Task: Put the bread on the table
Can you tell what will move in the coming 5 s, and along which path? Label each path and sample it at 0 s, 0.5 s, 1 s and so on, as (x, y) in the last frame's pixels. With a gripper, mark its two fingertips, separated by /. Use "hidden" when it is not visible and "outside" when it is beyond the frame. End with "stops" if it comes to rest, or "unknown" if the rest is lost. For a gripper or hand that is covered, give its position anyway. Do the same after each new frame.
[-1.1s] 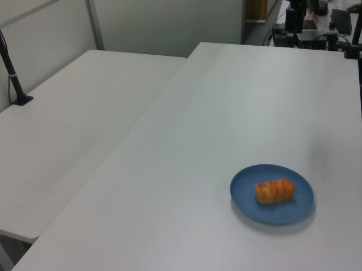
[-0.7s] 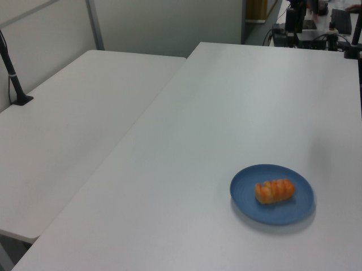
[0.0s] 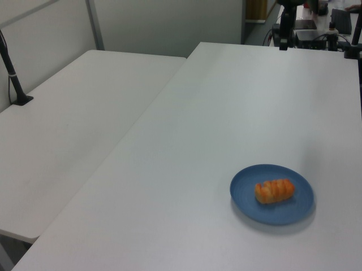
bread roll: (274, 191) (274, 191) (274, 191) (274, 191) (274, 191) (274, 192) (274, 191) (272, 181) (265, 154) (237, 129) (202, 134)
gripper: (289, 37)/(284, 49) (285, 64)/(287, 79) (281, 117)/(286, 136) (275, 150)/(281, 170) (276, 173)/(282, 193) (275, 178)/(281, 198) (277, 188)/(278, 193) (277, 185)/(277, 187) (271, 154)/(271, 156) (241, 128)/(240, 130) (206, 132)/(205, 133)

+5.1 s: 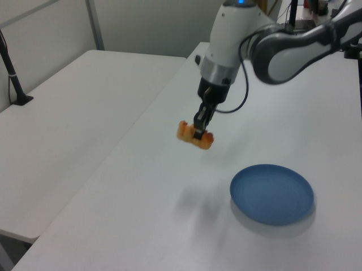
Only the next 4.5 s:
bread roll: (195, 135) (183, 157) (178, 173) (176, 176) (176, 184) stops
gripper: (200, 136)/(199, 137) (184, 159)/(183, 161) (184, 170)/(179, 176) (187, 162)/(177, 177) (187, 162)/(177, 178) (182, 156)/(172, 171) (190, 120)/(179, 133) (224, 77)/(215, 92) (272, 43)/(265, 55) (302, 24)/(295, 33)

